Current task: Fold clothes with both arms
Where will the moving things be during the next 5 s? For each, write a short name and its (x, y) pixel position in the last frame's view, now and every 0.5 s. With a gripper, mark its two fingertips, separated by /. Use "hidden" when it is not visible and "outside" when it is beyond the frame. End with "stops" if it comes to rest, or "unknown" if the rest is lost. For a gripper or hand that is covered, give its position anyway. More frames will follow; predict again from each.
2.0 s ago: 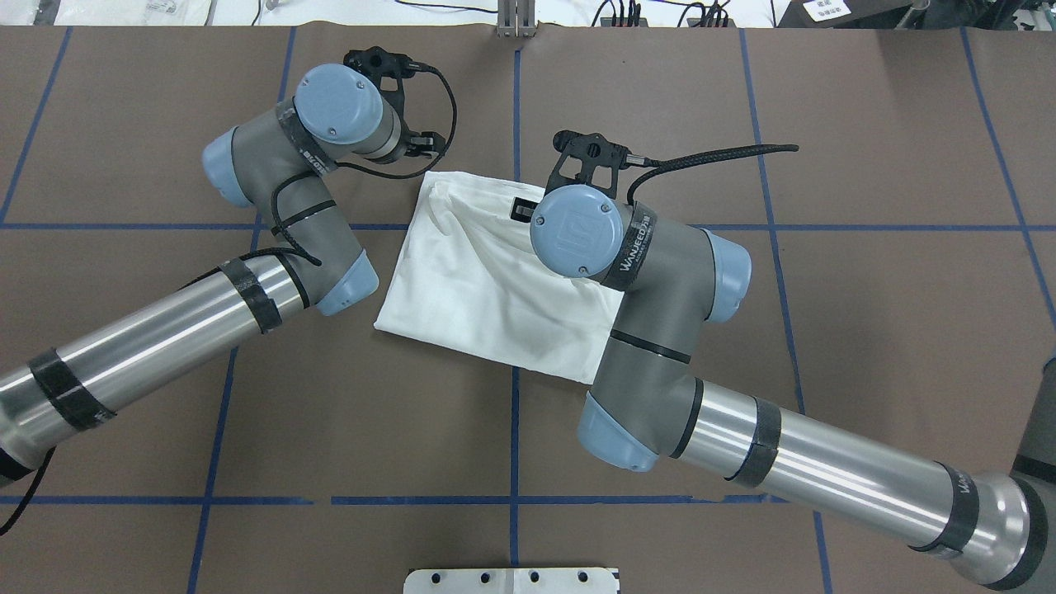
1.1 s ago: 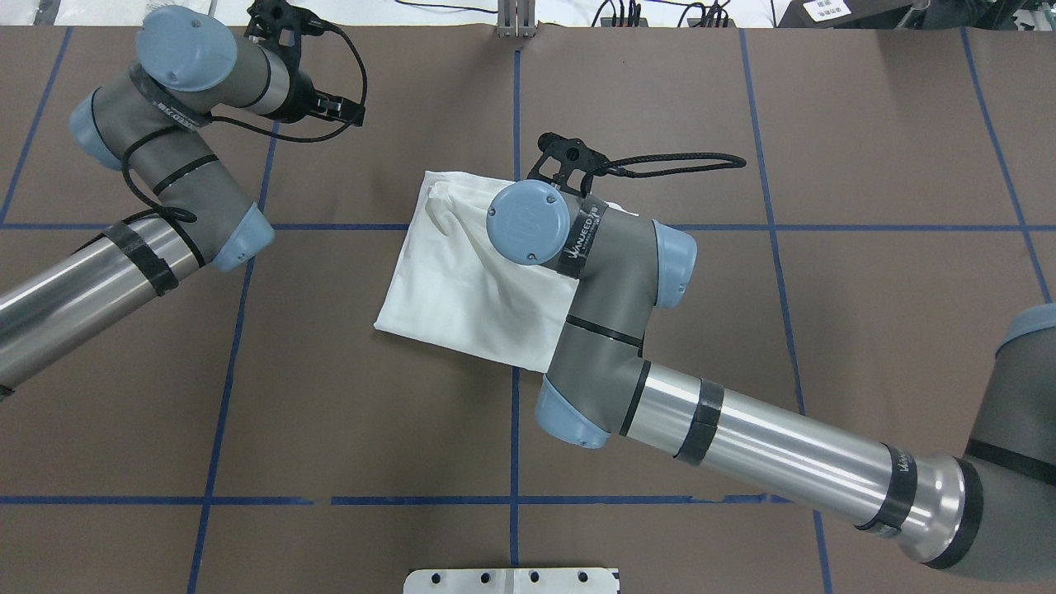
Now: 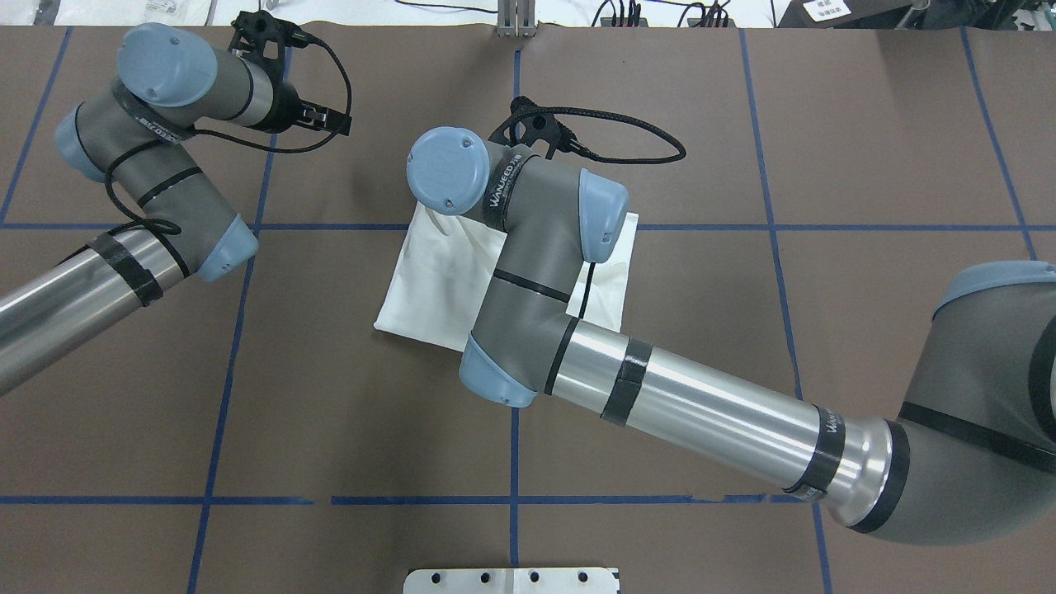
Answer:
white folded garment: (508, 276) (508, 276) (508, 276) (514, 272) (527, 264) (539, 256) stops
robot's left gripper: (295, 114)/(346, 127) (295, 115)/(347, 128) (296, 115)/(347, 128) (297, 115)/(348, 128) (298, 116)/(349, 129) (299, 116)/(350, 129) (297, 118)/(348, 131) (298, 117)/(349, 130) (298, 117)/(349, 130) (302, 119)/(353, 132) (284, 135)/(336, 150)
robot's right gripper: (519, 186)/(549, 209) (536, 192)/(572, 224) (546, 196)/(580, 225) (573, 200)/(574, 201) (606, 189)/(607, 189) (596, 171)/(613, 179) (516, 176)/(567, 199) (522, 221)/(574, 242) (581, 184)/(632, 202) (620, 147)/(673, 158) (610, 134)/(668, 140)

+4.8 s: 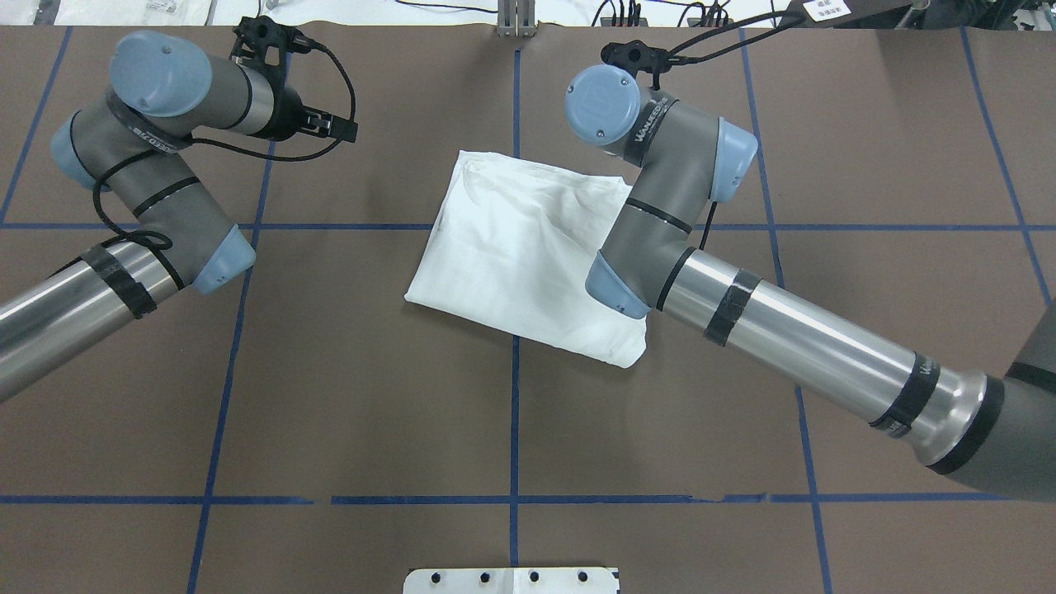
robot's left gripper: (301, 122)/(352, 136) (251, 141)/(305, 160) (81, 138)/(139, 173) outside outside outside outside outside outside outside outside
robot's right gripper: (608, 138)/(663, 147) (659, 128)/(724, 129) (857, 128)/(931, 114) outside outside outside outside outside outside outside outside

